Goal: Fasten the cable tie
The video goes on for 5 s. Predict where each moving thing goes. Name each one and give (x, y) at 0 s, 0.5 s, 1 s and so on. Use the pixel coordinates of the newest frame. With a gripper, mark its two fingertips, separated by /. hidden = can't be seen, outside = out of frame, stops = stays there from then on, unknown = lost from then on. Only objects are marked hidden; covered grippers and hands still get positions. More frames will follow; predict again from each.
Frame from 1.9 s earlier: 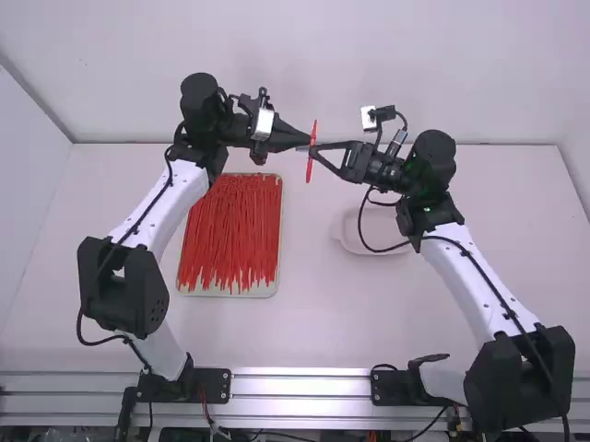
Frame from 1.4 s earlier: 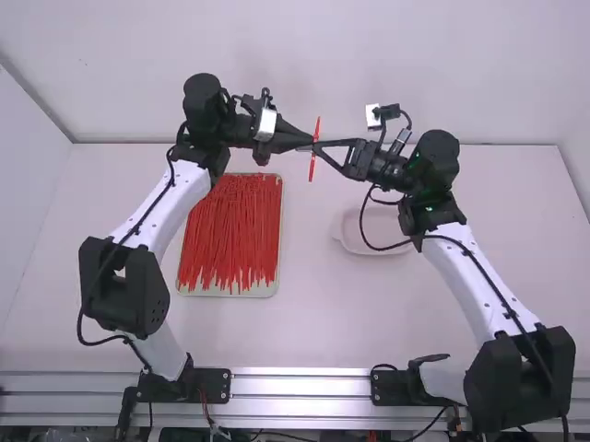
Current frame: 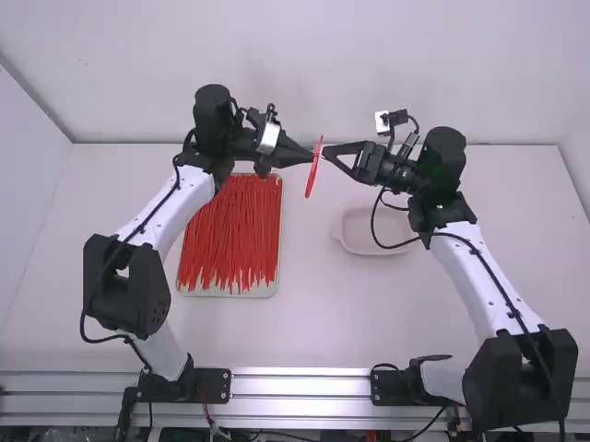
red cable tie: (313, 169) (318, 174) (322, 180) (325, 180) (327, 180) (330, 179) (335, 174) (341, 168) (337, 165) (330, 158) (322, 145)
robot's left gripper: (318, 158)/(318, 158) (323, 166)/(323, 166) (326, 168)/(326, 168) (327, 169)/(327, 169) (330, 169)/(330, 169) (332, 176)/(332, 176) (332, 193)/(332, 193) (330, 199)/(330, 199) (332, 195)/(332, 195) (319, 179)/(319, 179) (317, 169)/(317, 169)
robot's right gripper: (324, 151)/(330, 153) (323, 152)/(326, 154) (325, 153)/(326, 153) (326, 152)/(326, 152) (326, 149)/(326, 149) (332, 145)/(332, 145) (347, 134)/(347, 134) (357, 120)/(357, 120) (346, 118)/(353, 120) (340, 148)/(350, 147) (332, 160)/(343, 152)

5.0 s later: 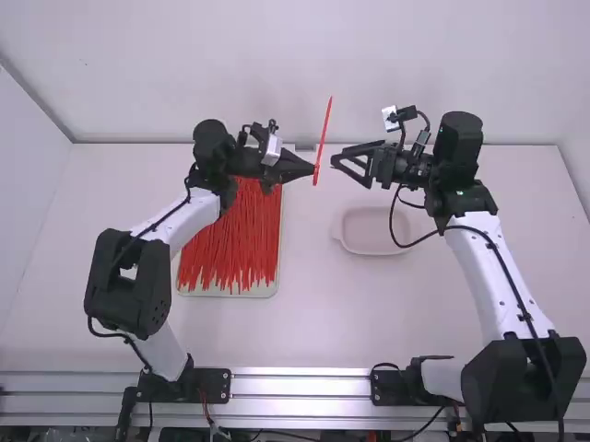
red cable tie: (322, 145) (325, 143) (328, 142) (340, 151) (352, 160) (365, 170) (381, 188) (392, 205) (382, 216) (373, 229) (373, 229)
robot's left gripper: (317, 169)/(317, 169) (319, 167)/(319, 167) (324, 170)/(324, 170) (326, 171)/(326, 171) (316, 140)/(320, 171) (288, 153)/(303, 169) (276, 160)/(294, 172) (276, 162)/(293, 174) (276, 161)/(293, 173) (268, 161)/(287, 171) (242, 157)/(261, 162)
robot's right gripper: (332, 160)/(343, 152) (316, 161)/(324, 157) (318, 157)/(325, 154) (322, 155)/(322, 155) (341, 160)/(341, 160) (356, 185)/(356, 185) (382, 206)/(382, 206) (385, 218)/(385, 218) (371, 217)/(385, 223) (358, 219)/(388, 230) (354, 211)/(387, 219)

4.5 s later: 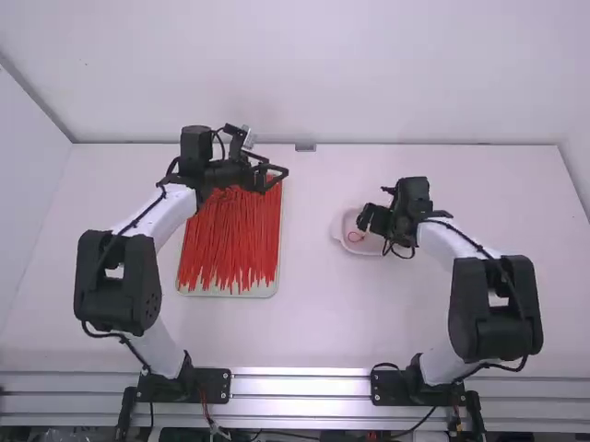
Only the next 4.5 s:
robot's left gripper: (268, 161)/(287, 171) (242, 157)/(261, 162) (242, 161)/(261, 164) (242, 163)/(262, 166) (245, 161)/(264, 164) (245, 170)/(264, 178) (227, 198)/(242, 203) (208, 234)/(212, 235) (201, 264)/(201, 264) (198, 263)/(198, 263)
robot's right gripper: (358, 219)/(388, 230) (354, 211)/(387, 219) (355, 216)/(388, 224) (352, 216)/(385, 225) (355, 212)/(387, 220) (393, 209)/(420, 213) (410, 229)/(426, 230) (412, 264)/(415, 264) (415, 264)/(415, 264) (421, 254)/(421, 254)

